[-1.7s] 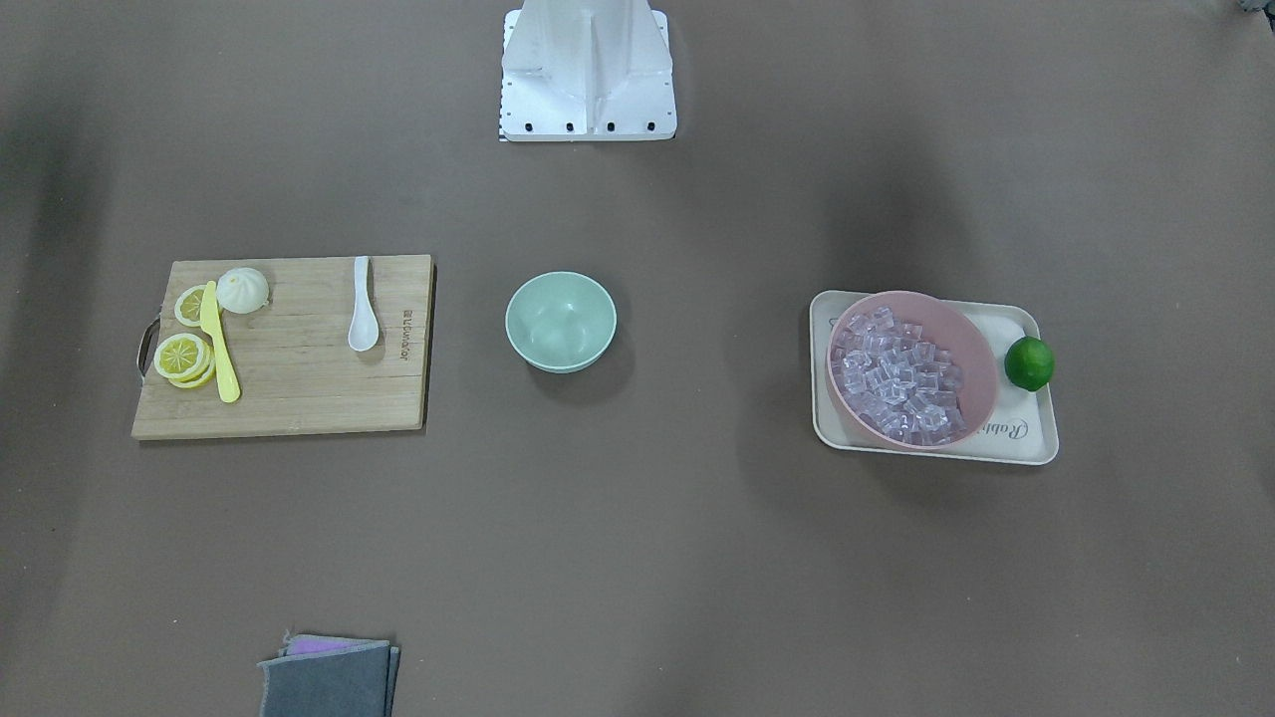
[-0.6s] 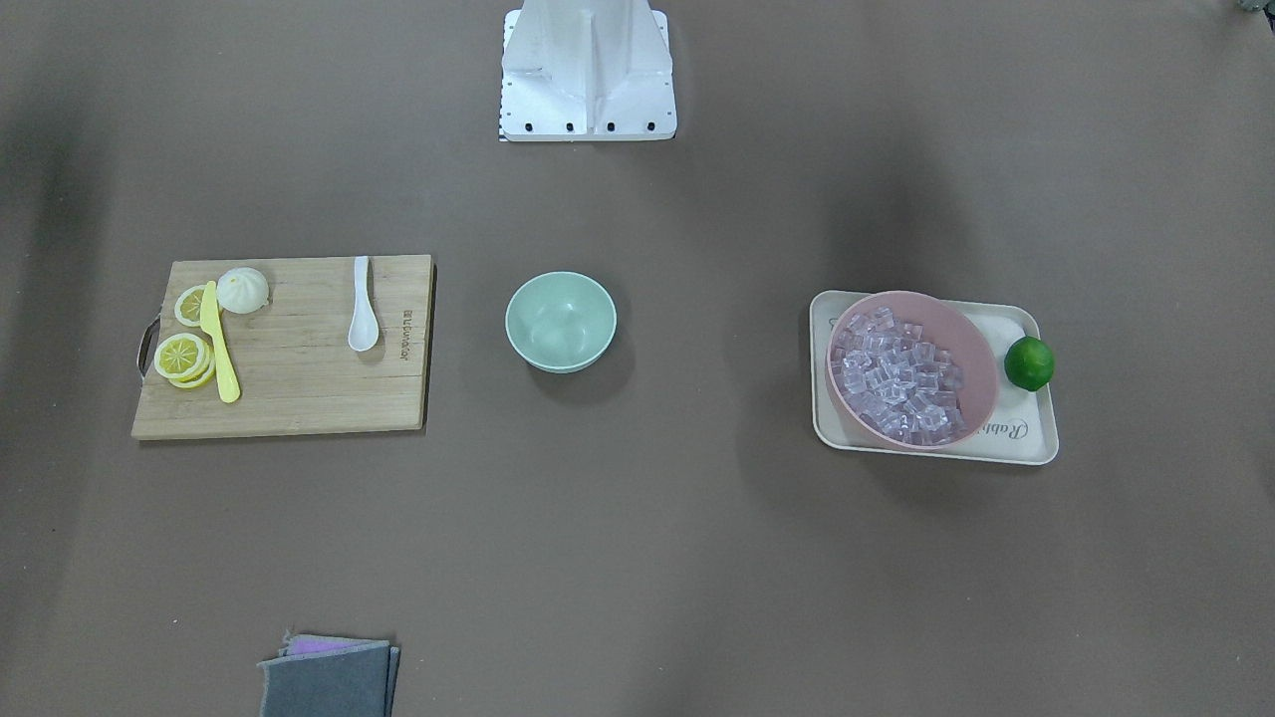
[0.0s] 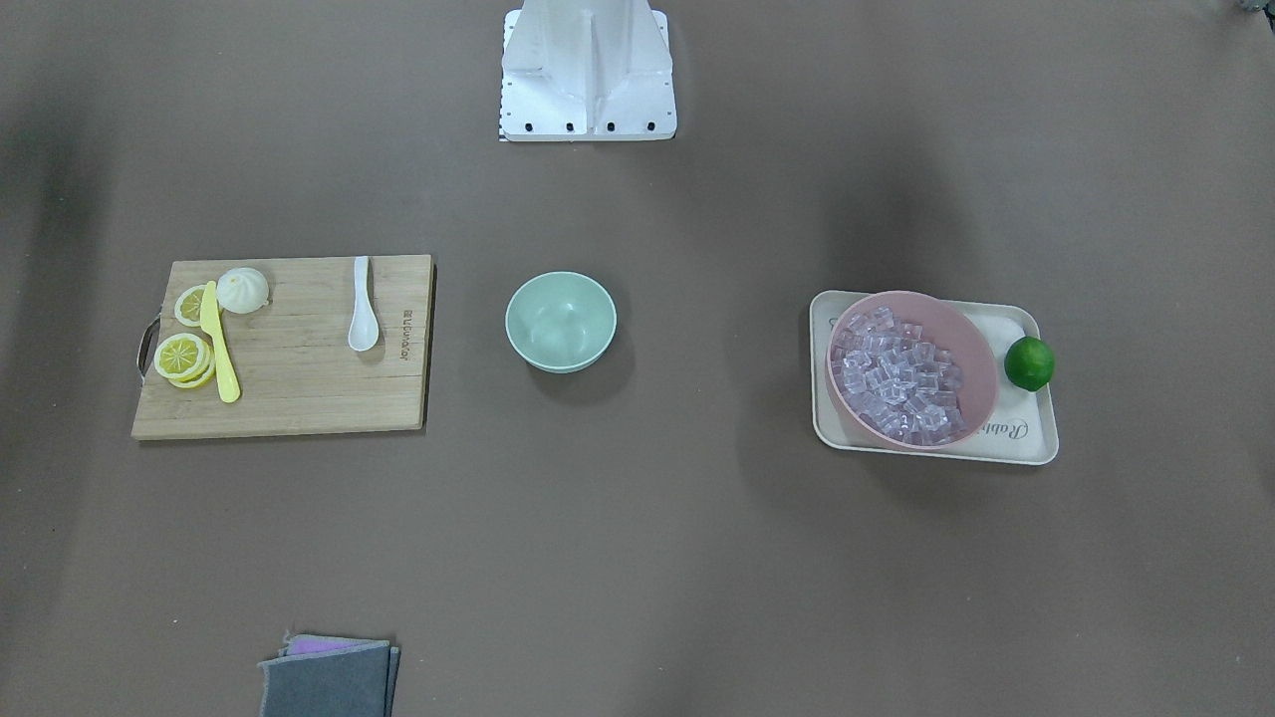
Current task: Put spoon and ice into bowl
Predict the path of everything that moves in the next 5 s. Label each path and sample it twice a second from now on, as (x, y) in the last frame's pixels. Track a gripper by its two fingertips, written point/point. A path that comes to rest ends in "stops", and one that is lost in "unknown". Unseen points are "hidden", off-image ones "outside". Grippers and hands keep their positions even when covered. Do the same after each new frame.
robot's left gripper: outside outside outside outside outside/(1212, 272) (1195, 315)/(1115, 305) (1053, 332)/(982, 333) (954, 342)/(887, 348) (928, 358)/(872, 364) (924, 364)/(878, 370) (925, 370)/(883, 376)

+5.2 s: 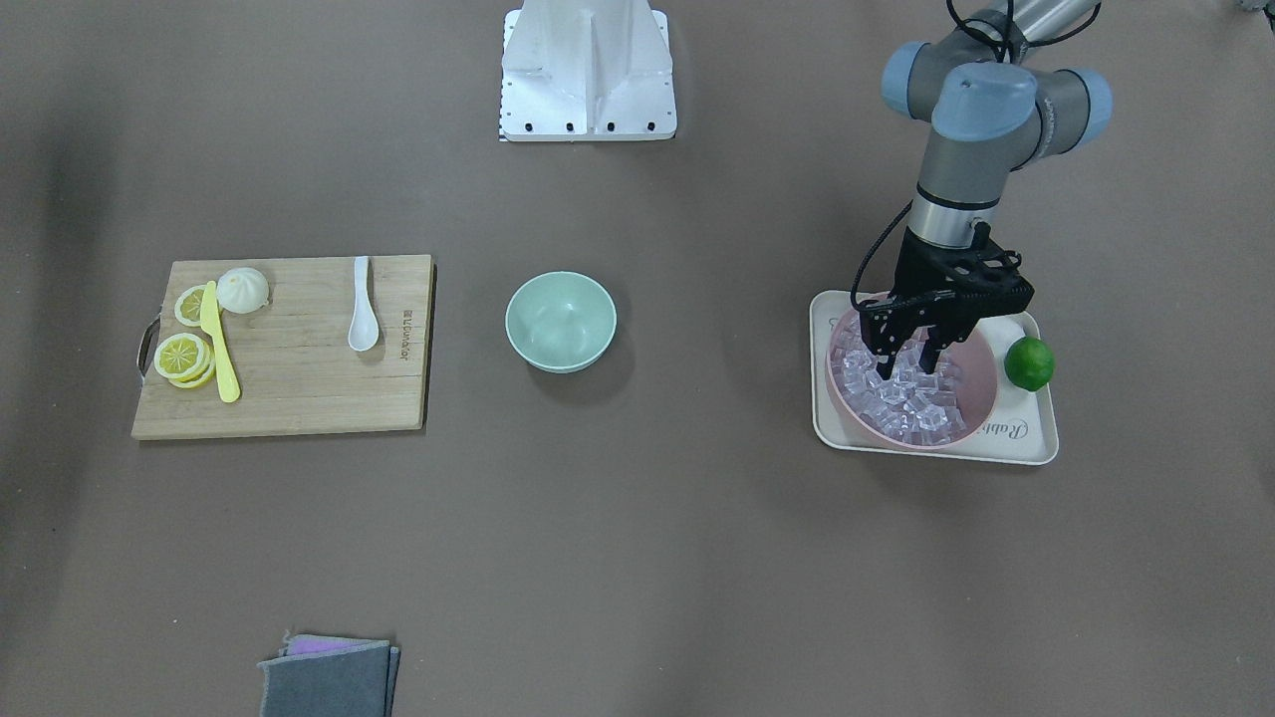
robot's left gripper: (924, 372)/(883, 377) (913, 370)/(881, 374) (920, 367)/(894, 369) (903, 367)/(902, 367) (899, 357)/(898, 357) (937, 355)/(885, 354) (934, 360)/(897, 359) (945, 353)/(909, 350) stops

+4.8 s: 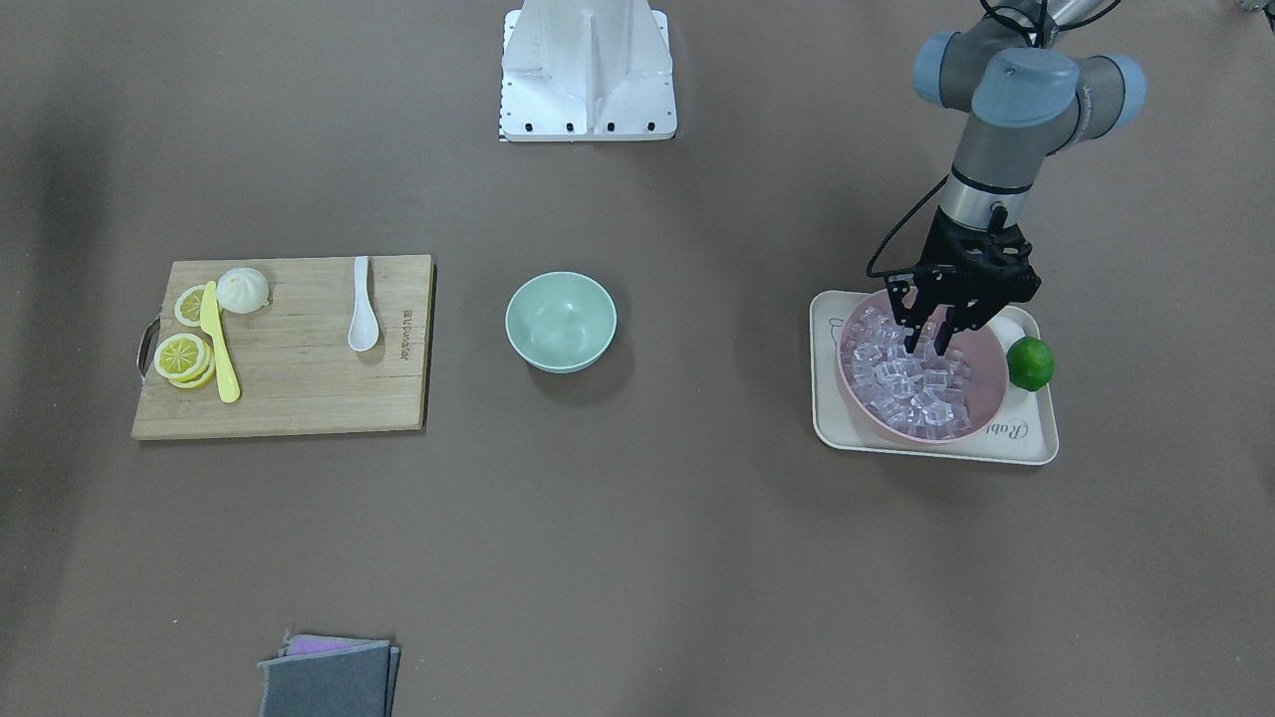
robot's left gripper: (936, 353)/(908, 351) (936, 353)/(908, 350) (934, 353)/(907, 350) (930, 354)/(906, 352) (917, 351)/(916, 351) (916, 350)/(916, 350) (916, 349)/(909, 348) (947, 360)/(907, 355) (964, 399)/(921, 395) (964, 416)/(918, 413) (968, 419)/(920, 416)

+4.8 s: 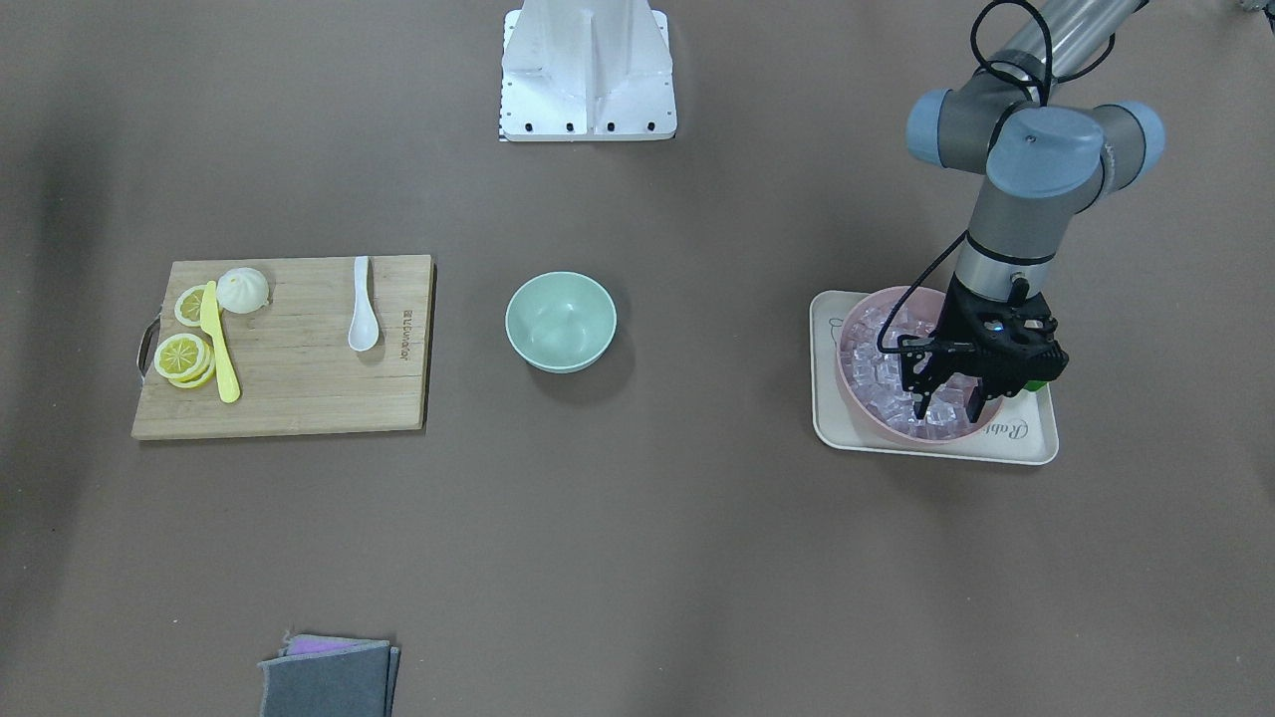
robot's left gripper: (968, 419)/(919, 415) (966, 420)/(923, 417) (959, 420)/(929, 418) (959, 421)/(929, 419) (956, 422)/(927, 420) (946, 421)/(935, 420) (940, 416)/(932, 415) (966, 414)/(911, 409) stops

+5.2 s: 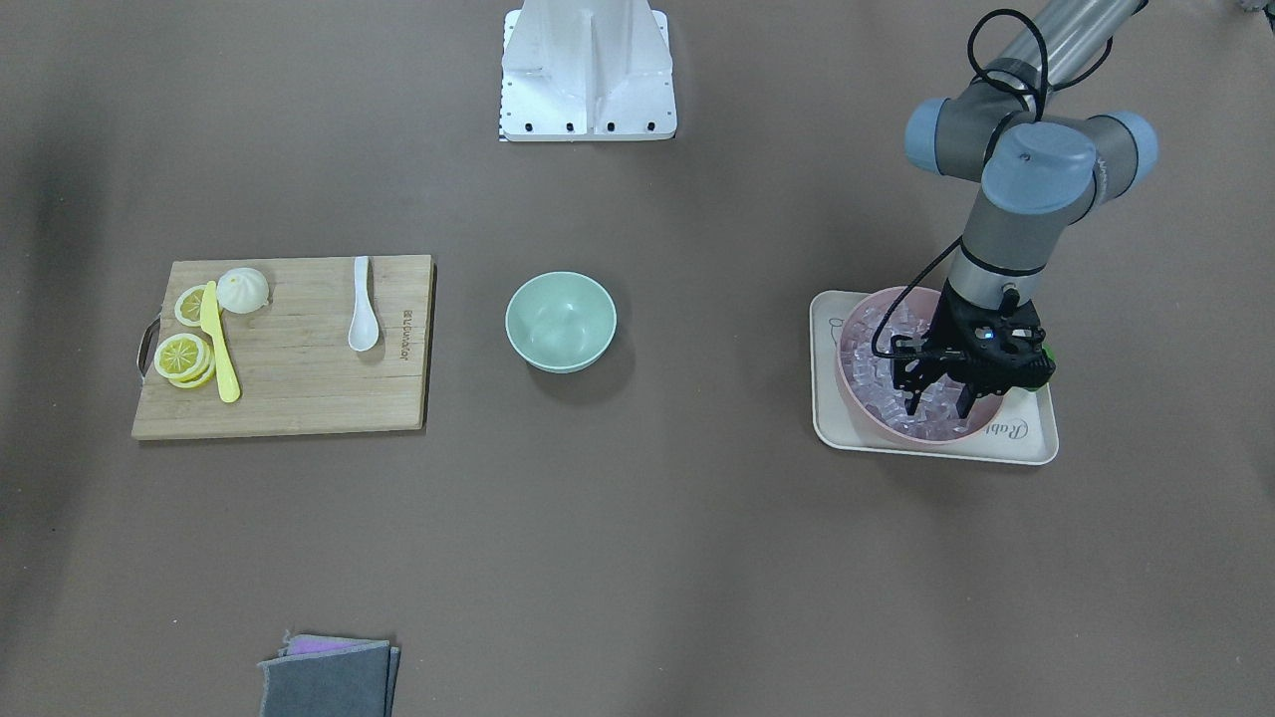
clear ice cube: (898, 370) (898, 370) (898, 370) (898, 370) (898, 370) (898, 370) (898, 370) (898, 370) (906, 366) (930, 353) (899, 341)
clear ice cube: (916, 372) (916, 372) (916, 372) (916, 372) (916, 372) (916, 372) (916, 372) (916, 372) (924, 368) (947, 356) (917, 345)
clear ice cube: (936, 378) (936, 378) (936, 378) (936, 378) (936, 378) (936, 378) (936, 378) (935, 377) (943, 372) (967, 360) (937, 349)
robot's left gripper: (957, 414)/(910, 411) (955, 414)/(910, 410) (934, 412)/(933, 412) (933, 404)/(922, 403) (949, 385)/(903, 379) (965, 371)/(893, 362) (954, 374)/(883, 367) (949, 383)/(883, 375) (939, 378)/(882, 369) (956, 359)/(897, 349) (979, 368)/(914, 356)

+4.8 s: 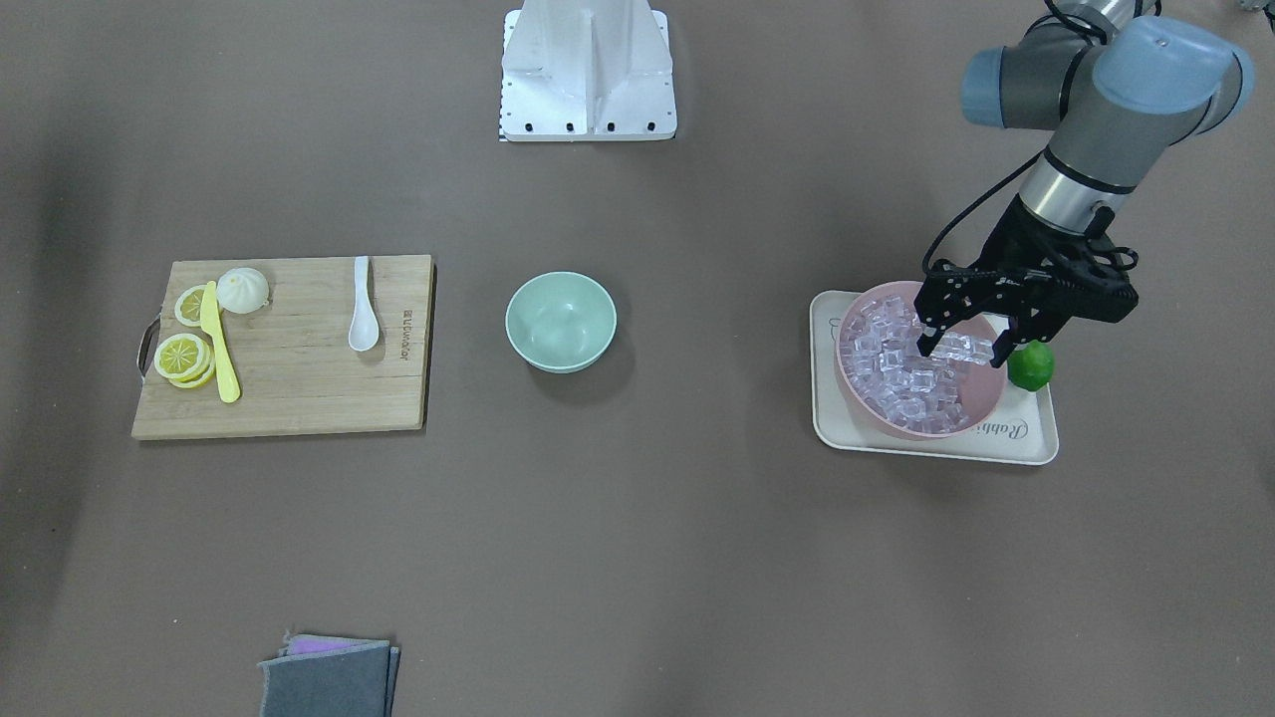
clear ice cube: (944, 345) (818, 334) (697, 324) (588, 316) (547, 316) stops
clear ice cube: (962, 349) (837, 338) (717, 328) (608, 318) (567, 320) (573, 328) (577, 337) stops
clear ice cube: (982, 353) (857, 342) (736, 332) (628, 322) (585, 321) (587, 326) (589, 330) (579, 325) stops
robot's left gripper: (985, 363)/(923, 352) (925, 366)/(857, 353) (724, 339)/(658, 327) (610, 322)/(547, 313) (595, 342)/(534, 338) (582, 330)/(522, 326) (593, 319)/(519, 312) (616, 270)/(534, 257) (711, 264)/(622, 243) (734, 271)/(643, 252) (734, 273)/(644, 255)
robot's right gripper: outside outside outside (58, 255)/outside (189, 260)/(108, 263) (251, 258)/(171, 263) (295, 260)/(219, 267) (361, 260)/(287, 266) (398, 281)/(327, 290) (390, 285)/(323, 294) (388, 297)/(333, 304)

